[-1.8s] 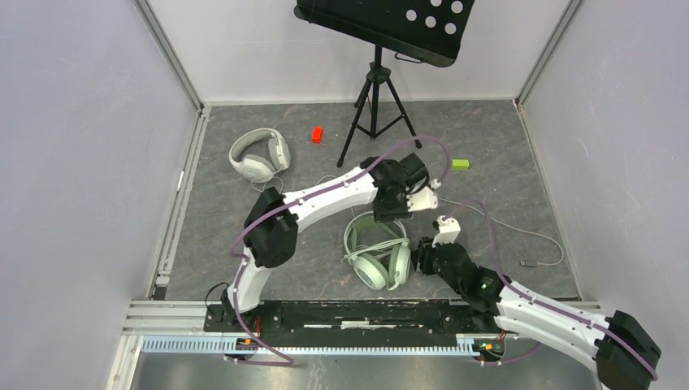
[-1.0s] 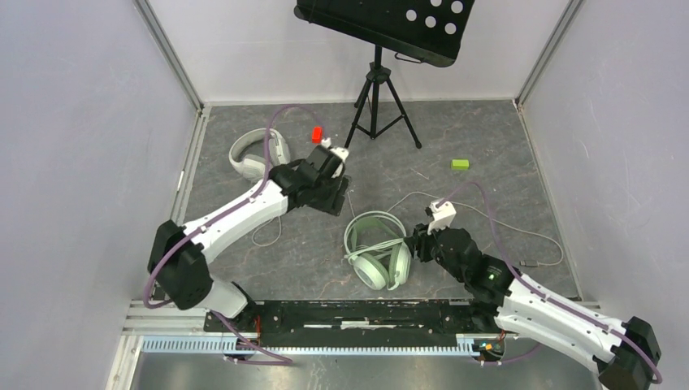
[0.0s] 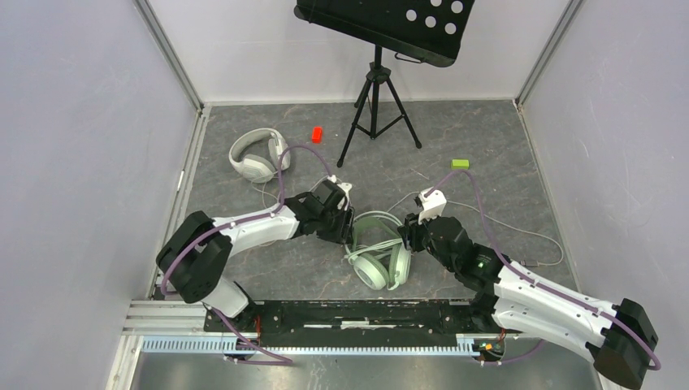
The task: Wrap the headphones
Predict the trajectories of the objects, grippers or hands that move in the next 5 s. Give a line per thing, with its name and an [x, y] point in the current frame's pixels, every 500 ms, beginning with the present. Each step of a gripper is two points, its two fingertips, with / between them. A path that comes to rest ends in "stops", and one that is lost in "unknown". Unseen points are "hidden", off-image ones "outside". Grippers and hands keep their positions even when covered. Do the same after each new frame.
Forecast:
white wired headphones: [259, 155] [259, 155] [259, 155] [259, 155] [259, 155] [259, 155] [259, 156] [264, 159] [298, 171] [331, 183] [335, 183]
robot's left gripper: [340, 239]/[351, 242] [339, 236]/[352, 240] [317, 210]/[345, 217] [292, 204]/[322, 206] [229, 167]/[256, 151] [250, 139]/[276, 132] [269, 153]/[289, 149] [277, 147]/[288, 145] [302, 150]/[314, 151] [338, 201]/[347, 209] [346, 207]/[354, 217]
robot's right gripper: [399, 227]/[409, 223] [402, 232]/[413, 229] [400, 236]/[410, 233] [399, 239]/[409, 238] [405, 223]/[418, 220] [399, 226]/[412, 220] [397, 230]/[409, 223] [395, 228]/[409, 221] [382, 203]/[403, 196] [358, 177]/[379, 174] [353, 173]/[366, 175]

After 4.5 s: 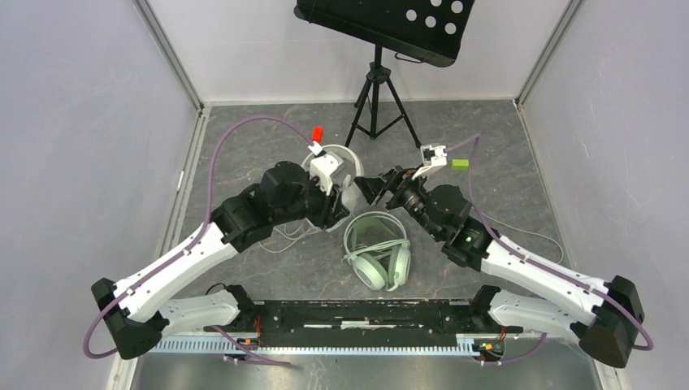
white wired headphones: [333, 184] [335, 183] [337, 181] [340, 187] [337, 201] [330, 221] [330, 225] [330, 227] [330, 212] [326, 187] [316, 176]
robot's left gripper: [339, 203]/[348, 211] [346, 207]/[354, 217] [347, 206]/[354, 218] [331, 192]/[352, 220] [297, 165]/[326, 190] [301, 167]/[323, 196] [311, 176]/[324, 197] [313, 184]/[318, 191] [308, 185]/[308, 186] [283, 159]/[284, 160] [251, 142]/[251, 142]
robot's right gripper: [357, 177]/[378, 174] [354, 173]/[366, 176] [357, 171]/[363, 173] [360, 173]/[366, 175] [357, 182]/[363, 179] [344, 198]/[347, 192] [343, 202]/[347, 196] [342, 202]/[346, 197] [344, 192]/[352, 180] [377, 192]/[392, 167] [378, 210]/[389, 185]

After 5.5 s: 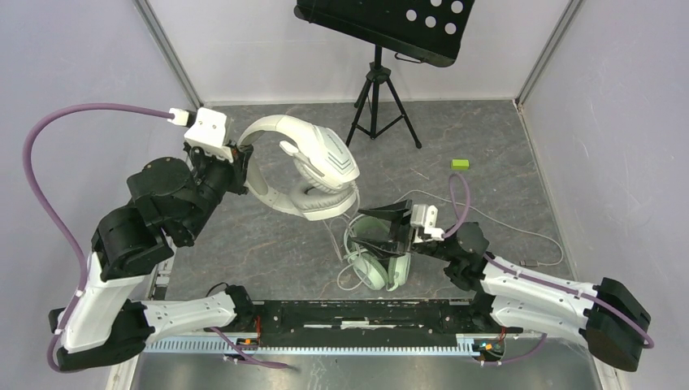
white wired headphones: [307, 170] [306, 168] [305, 166] [310, 170] [317, 175] [318, 172] [318, 168] [318, 159] [314, 148] [297, 141] [307, 140]
robot's left gripper: [251, 145]/[252, 145] [252, 143]/[253, 143] [250, 141]/[251, 141] [257, 141]/[258, 141] [264, 144]/[264, 144] [262, 143]/[263, 143] [264, 139]/[265, 140] [267, 137]/[268, 137] [256, 126]/[257, 126] [229, 129]/[229, 129] [248, 130]/[249, 130]
robot's right gripper: [351, 235]/[357, 210] [364, 199]/[380, 187] [361, 199]/[374, 195] [334, 223]/[345, 218] [336, 227]/[345, 218] [366, 217]/[377, 200] [367, 243]/[374, 230] [355, 248]/[362, 237] [353, 234]/[353, 234] [455, 175]/[455, 175] [517, 121]/[517, 121]

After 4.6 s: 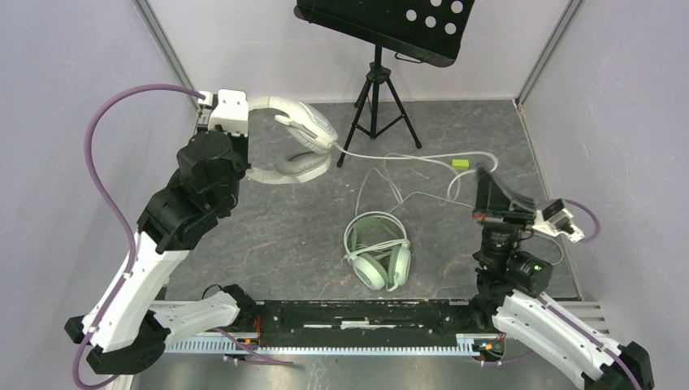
white wired headphones: [293, 141] [308, 142] [316, 153] [322, 163] [324, 157] [331, 153] [336, 152] [339, 153] [332, 143] [318, 120] [314, 107]
robot's left gripper: [232, 130]/[233, 131] [249, 131]/[250, 131] [267, 143]/[268, 143] [276, 150]/[277, 151] [279, 147]/[280, 147] [288, 141]/[289, 141] [295, 134]/[296, 134] [298, 131]/[299, 131] [291, 118]/[292, 118] [263, 94]/[263, 94] [263, 87]/[264, 87]
robot's right gripper: [478, 162]/[478, 162] [521, 107]/[522, 108] [475, 108]/[487, 113] [483, 149]/[495, 159] [474, 150]/[484, 159] [413, 181]/[424, 168] [384, 198]/[392, 179] [361, 202]/[367, 186] [391, 180]/[403, 160] [386, 203]/[394, 183] [361, 218]/[365, 194]

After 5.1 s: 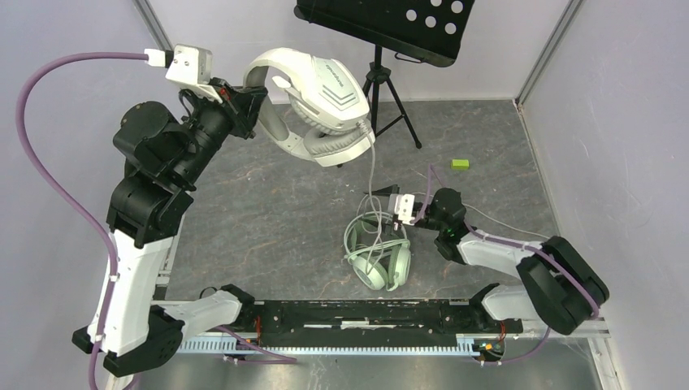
white wired headphones: [314, 107] [311, 103] [295, 96] [268, 87] [239, 84] [235, 93] [264, 106] [299, 128] [317, 154] stops
robot's left gripper: [264, 87]/[265, 87] [262, 84]/[262, 84] [233, 78]/[234, 78] [184, 74]/[185, 74] [166, 85]/[167, 85] [170, 87]/[171, 87] [213, 107]/[214, 106] [256, 121]/[256, 121] [280, 141]/[281, 141] stops
robot's right gripper: [359, 217]/[363, 193] [350, 209]/[354, 192] [409, 153]/[409, 153] [547, 154]/[547, 154] [569, 188]/[569, 188] [544, 178]/[549, 180] [516, 183]/[530, 186] [433, 156]/[447, 148] [376, 217]/[385, 193] [362, 222]/[371, 199] [374, 212]/[385, 187]

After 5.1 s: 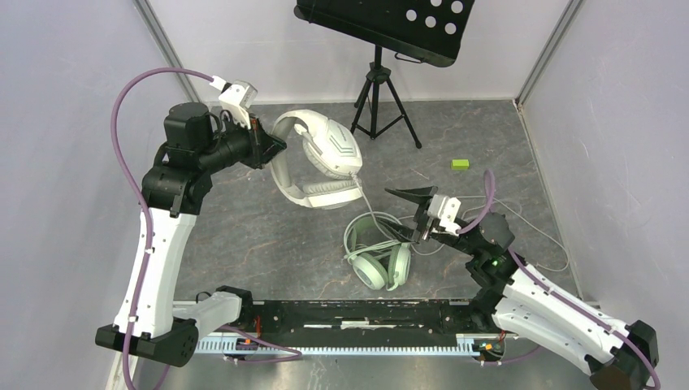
white wired headphones: [319, 158] [320, 157] [322, 156] [326, 154] [338, 177] [358, 223] [363, 247] [355, 240] [343, 219] [332, 210] [331, 206]
robot's left gripper: [285, 143]/[285, 144] [286, 144]/[287, 144] [288, 143]/[289, 143] [299, 137]/[299, 137] [321, 151]/[321, 151] [342, 185]/[342, 185] [350, 208]/[351, 209] [332, 198]/[332, 198] [316, 176]/[316, 176] [300, 167]/[301, 168] [298, 164]/[298, 164]
robot's right gripper: [373, 215]/[384, 189] [381, 220]/[392, 193] [366, 233]/[371, 210] [369, 231]/[370, 228] [377, 210]/[377, 210] [377, 188]/[377, 188] [379, 175]/[379, 175] [382, 162]/[382, 162] [376, 171]/[376, 171] [364, 182]/[364, 182] [356, 185]/[357, 185]

